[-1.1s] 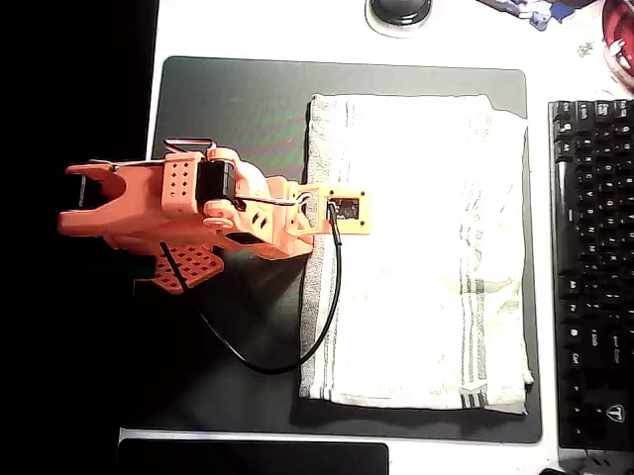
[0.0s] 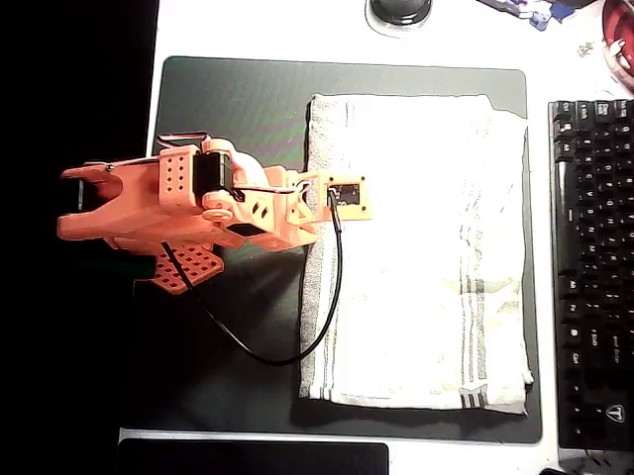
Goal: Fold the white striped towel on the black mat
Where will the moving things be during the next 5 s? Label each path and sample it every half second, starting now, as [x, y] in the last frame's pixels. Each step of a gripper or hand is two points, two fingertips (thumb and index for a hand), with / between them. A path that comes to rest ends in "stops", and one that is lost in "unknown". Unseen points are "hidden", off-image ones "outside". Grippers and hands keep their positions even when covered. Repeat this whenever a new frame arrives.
white striped towel: [415, 253] [415, 253] [415, 253] [415, 253] [415, 253] [415, 253] [415, 253] [417, 256] [419, 283] [419, 305] [415, 320]
orange robot gripper: [315, 240]/[313, 231] [321, 200]/[316, 188] [358, 136]/[351, 120] [399, 112]/[392, 90] [409, 116]/[401, 89] [407, 123]/[402, 100] [408, 114]/[405, 103] [407, 123]/[404, 113] [413, 202]/[414, 192] [410, 285]/[415, 274] [394, 376]/[403, 359]
human hand: outside outside [57, 391]/[37, 396] [123, 357]/[104, 353] [152, 353]/[133, 346] [159, 363]/[143, 358] [145, 365]/[128, 361] [109, 394]/[87, 393] outside outside outside

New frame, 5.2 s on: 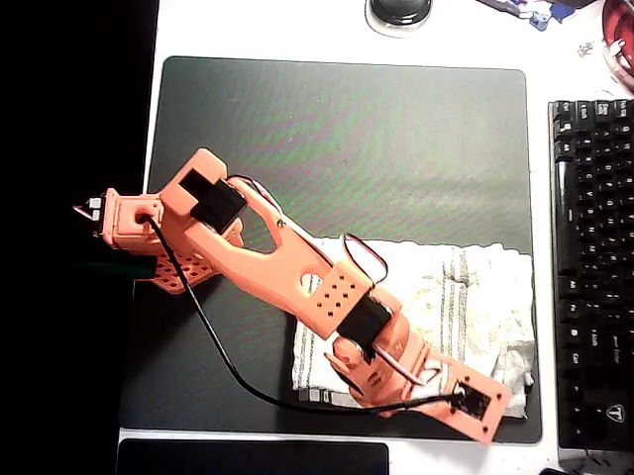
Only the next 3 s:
orange robot gripper: [387, 412]/[398, 393] [367, 314]/[371, 299] [324, 244]/[324, 233] [324, 245]/[322, 236] [313, 247]/[312, 237] stops

